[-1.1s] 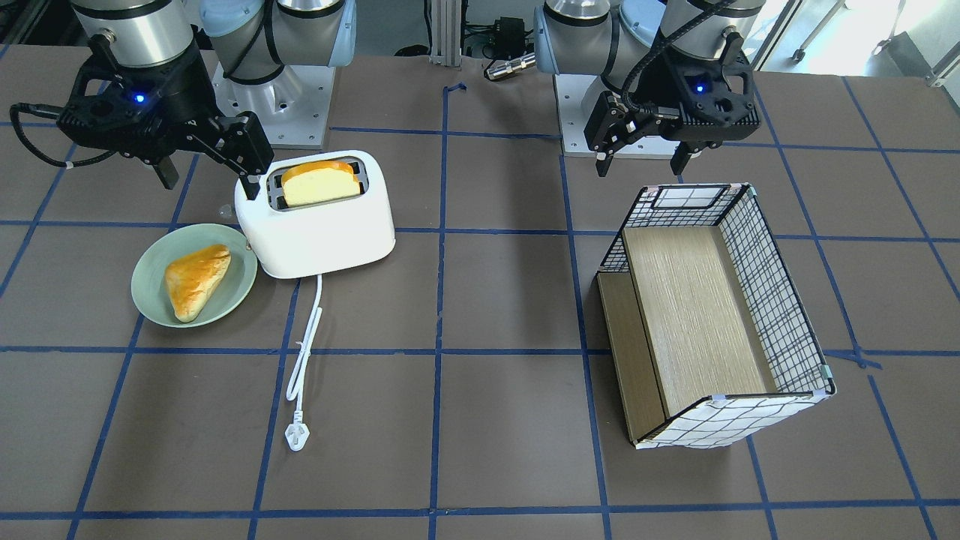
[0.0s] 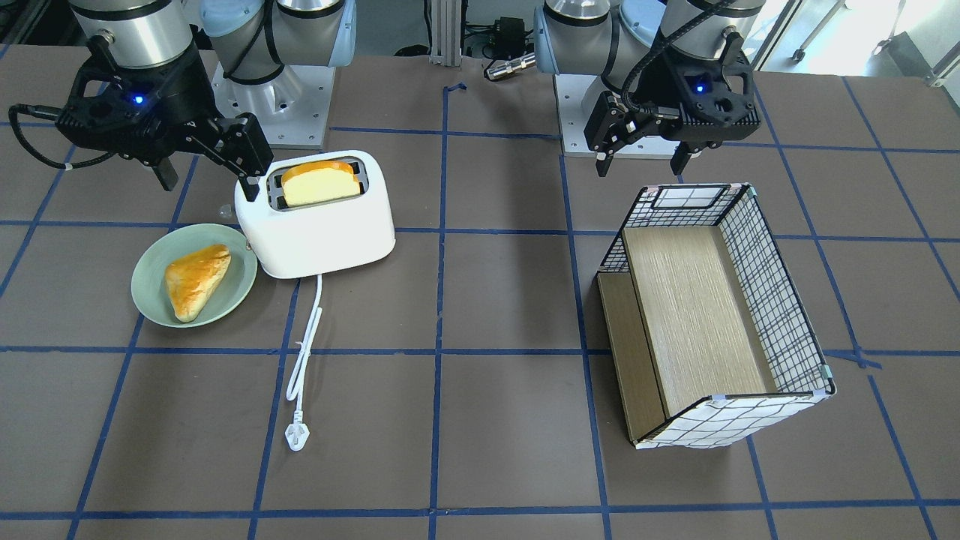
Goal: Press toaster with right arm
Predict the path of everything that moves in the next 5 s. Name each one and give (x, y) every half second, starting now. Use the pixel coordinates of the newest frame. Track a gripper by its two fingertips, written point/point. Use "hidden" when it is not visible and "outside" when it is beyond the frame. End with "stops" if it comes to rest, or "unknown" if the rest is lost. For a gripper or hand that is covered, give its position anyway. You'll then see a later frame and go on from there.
robot's right gripper: (252, 196)/(178, 187) (251, 195)/(177, 185) (250, 195)/(176, 184) (228, 198)/(154, 187) (192, 199)/(128, 192) (165, 202)/(163, 201) (188, 208)/(188, 208) (212, 211)/(212, 211) (218, 208)/(218, 208) (223, 207)/(223, 207) (230, 209)/(229, 209)

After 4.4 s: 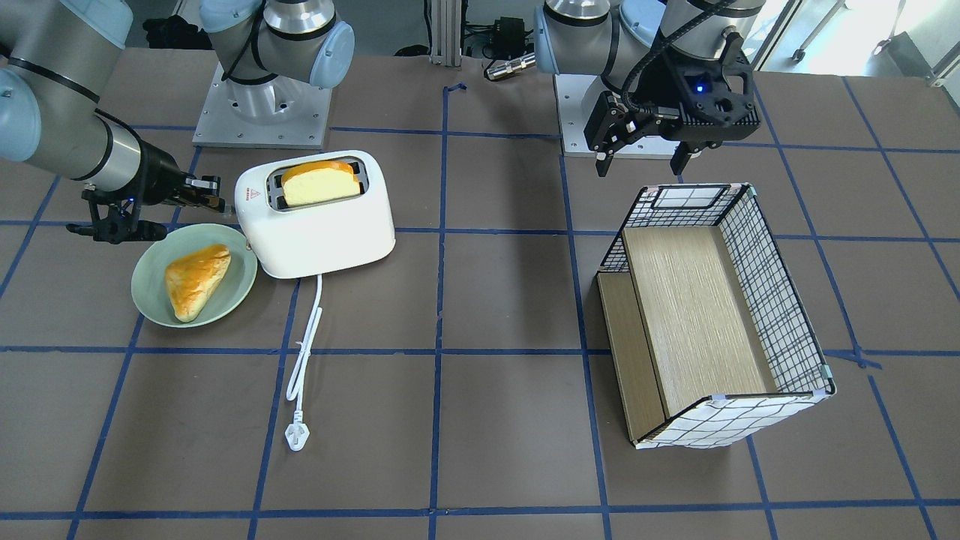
robot's right gripper: (223, 207)/(223, 207) (228, 209)/(228, 209) (236, 212)/(236, 212) (237, 216)/(237, 216) (237, 221)/(237, 221) (235, 221)/(234, 221) (222, 215)/(189, 215) (169, 201)/(108, 196) (170, 191)/(104, 181) (237, 194)/(169, 182) (274, 193)/(205, 180)

